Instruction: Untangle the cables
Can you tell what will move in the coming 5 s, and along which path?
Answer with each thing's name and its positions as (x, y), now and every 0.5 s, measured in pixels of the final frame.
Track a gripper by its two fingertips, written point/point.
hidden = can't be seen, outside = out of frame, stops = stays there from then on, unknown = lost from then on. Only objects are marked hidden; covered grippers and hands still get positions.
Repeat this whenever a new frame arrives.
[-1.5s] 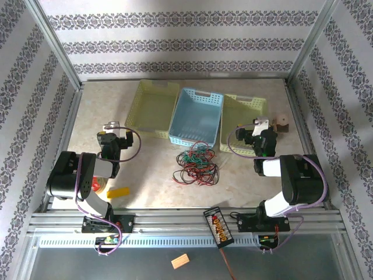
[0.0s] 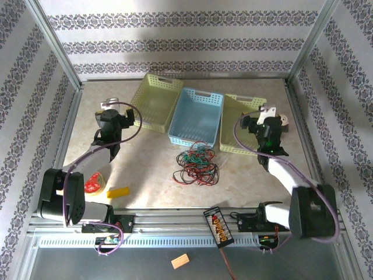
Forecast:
red cable: (197, 162) (197, 162) (197, 162) (199, 160) (207, 151) (216, 142) (221, 135) (214, 137) (207, 140) (200, 141) (195, 138)
red cable: (199, 161) (199, 161) (199, 161) (200, 160) (206, 158) (213, 155) (217, 153) (215, 154) (212, 154) (209, 154) (206, 153)
red cable: (199, 170) (199, 170) (199, 170) (200, 169) (207, 167) (214, 165) (219, 163) (218, 164) (217, 165) stops
red cable: (197, 169) (197, 169) (197, 169) (198, 168) (205, 165) (212, 163) (217, 161) (216, 162) (214, 163) (213, 165) (211, 166)
red cable: (198, 173) (198, 173) (198, 173) (199, 172) (206, 169) (213, 166) (218, 164) (217, 165) (216, 166) stops
black cables: (196, 169) (196, 169) (196, 169) (197, 169) (201, 166) (205, 164) (208, 162) (206, 163) (204, 163) (201, 163) (199, 164)
green cables: (195, 156) (196, 156) (196, 156) (198, 156) (205, 152) (211, 148) (216, 145) (213, 147) (210, 149) (207, 151) (203, 150)
robot's left gripper: (105, 112)/(127, 109) (159, 136)/(176, 142) (167, 150)/(182, 160) (174, 152)/(188, 162) (181, 153)/(193, 161) (187, 158)/(188, 158) (183, 159)/(183, 159) (177, 142)/(192, 153) (197, 135)/(197, 135) (196, 127)/(197, 127) (188, 117)/(188, 117)
robot's right gripper: (246, 113)/(267, 115) (200, 141)/(215, 132) (199, 148)/(210, 139) (201, 141)/(201, 141) (205, 134)/(205, 134) (228, 114)/(228, 114) (248, 107)/(248, 107) (203, 131)/(203, 131) (199, 136)/(199, 136) (206, 150)/(222, 148) (210, 156)/(214, 156)

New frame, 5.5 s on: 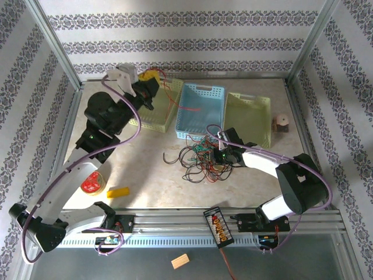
red cable: (170, 93) (153, 79) (155, 100) hidden (163, 100) stops
red cable: (203, 152) (203, 152) (203, 152) (203, 152) (203, 152) (203, 152) (203, 152) (203, 152) (203, 152) (200, 129) (182, 97)
robot's left gripper: (156, 73)/(157, 73) (142, 58)/(143, 58) (147, 88)/(158, 86) (161, 94)/(178, 98) (199, 141)/(207, 154) (200, 132)/(205, 140) (195, 123)/(203, 134) (201, 126)/(207, 134) (202, 130)/(202, 130) (193, 109)/(193, 109) (171, 82)/(171, 82)
robot's right gripper: (212, 158)/(216, 158) (210, 153)/(218, 152) (212, 152)/(222, 151) (213, 152)/(223, 151) (219, 145)/(229, 146) (219, 146)/(228, 147) (218, 147)/(228, 147) (218, 148)/(228, 149) (205, 159)/(216, 158) (210, 158)/(219, 158) (210, 157)/(220, 158)

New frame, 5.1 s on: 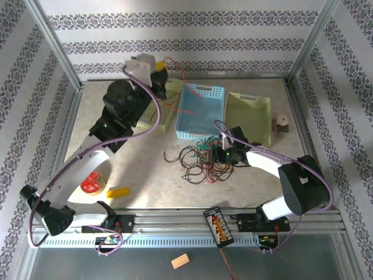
red cable: (178, 90) (155, 92) (152, 102) stops
red cable: (214, 166) (214, 166) (214, 166) (214, 166) (214, 166) (215, 166) (217, 164) (217, 164) (216, 161) (212, 152) (206, 140)
green cables: (207, 145) (207, 145) (207, 145) (208, 146) (209, 146) (211, 149) (212, 151) (213, 152) (211, 151) (211, 148) (214, 144)
robot's left gripper: (164, 65)/(164, 65) (150, 70)/(150, 70) (146, 82)/(164, 83) (185, 125)/(198, 134) (195, 134)/(206, 144) (196, 138)/(207, 147) (200, 141)/(210, 151) (204, 133)/(211, 144) (212, 135)/(212, 135) (207, 128)/(207, 128) (207, 114)/(207, 114)
robot's right gripper: (210, 157)/(220, 158) (211, 154)/(223, 153) (212, 153)/(225, 152) (217, 155)/(224, 155) (217, 154)/(222, 154) (218, 148)/(219, 148) (219, 138)/(219, 138) (214, 138)/(214, 138) (212, 141)/(222, 141) (211, 154)/(224, 155) (215, 158)/(222, 159)

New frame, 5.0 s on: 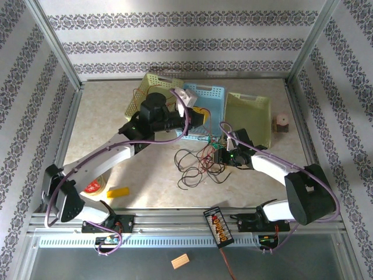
red cable: (206, 140) (188, 99) (168, 92) (159, 101) (157, 104) stops
green cables: (214, 144) (209, 147) (207, 148) (207, 149) (207, 149) (209, 150) (210, 151) stops
robot's left gripper: (207, 114)/(207, 114) (186, 81)/(186, 81) (153, 66)/(153, 66) (143, 89)/(160, 87) (178, 111)/(195, 120) (197, 138)/(210, 151) (199, 142)/(211, 155) (198, 146)/(209, 158) (196, 150)/(206, 162) stops
robot's right gripper: (215, 158)/(222, 159) (215, 158)/(223, 159) (220, 141)/(232, 142) (218, 144)/(231, 144) (211, 153)/(223, 152) (225, 147)/(234, 149) (227, 150)/(234, 152) (227, 152)/(235, 154) (232, 158)/(238, 161) (227, 157)/(234, 159) (230, 151)/(236, 153)

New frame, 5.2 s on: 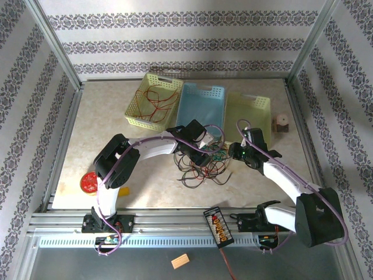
red cable: (206, 164) (206, 164) (206, 164) (206, 164) (206, 164) (210, 162) (218, 152) (219, 146) (210, 123) (191, 85) (162, 54)
green cables: (212, 152) (212, 152) (212, 152) (212, 152) (212, 152) (212, 151) (211, 149) (208, 150) (204, 155) (200, 157) (200, 157)
robot's left gripper: (196, 151)/(206, 161) (196, 151)/(206, 162) (196, 152)/(206, 162) (196, 152)/(205, 163) (196, 153)/(205, 163) (197, 156)/(198, 157) (201, 156)/(202, 156) (186, 160)/(195, 170) (175, 131)/(190, 140) (145, 131)/(163, 129) (111, 137)/(129, 127)
robot's right gripper: (231, 149)/(236, 151) (226, 150)/(231, 151) (222, 150)/(227, 151) (222, 149)/(227, 150) (222, 150)/(225, 150) (229, 141)/(230, 141) (239, 130)/(240, 130) (234, 114)/(235, 114) (219, 101)/(220, 101) (195, 64)/(196, 64) (174, 23)/(174, 22)

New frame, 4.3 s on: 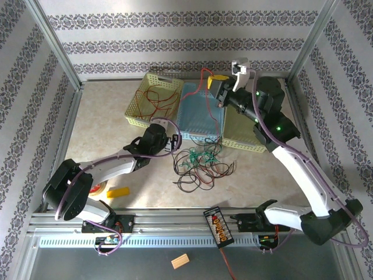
red cable: (204, 99) (176, 68) (153, 53) (156, 92) (156, 100) stops
robot's left gripper: (161, 133)/(178, 136) (122, 131)/(141, 124) (110, 139)/(128, 129) (109, 139)/(127, 129) (115, 138)/(133, 129) (146, 130)/(164, 130) (187, 141)/(199, 151) (188, 148)/(198, 156) (189, 149)/(198, 158) (192, 153)/(200, 164) (195, 153)/(202, 163)
robot's right gripper: (209, 79)/(210, 79) (178, 48)/(179, 48) (172, 7)/(172, 7) (159, 64)/(159, 64) (157, 75)/(164, 75) (179, 89)/(190, 88) (202, 163)/(210, 161) (204, 175)/(210, 173) (207, 176)/(213, 174) (223, 165)/(224, 165) (221, 167)/(231, 168)

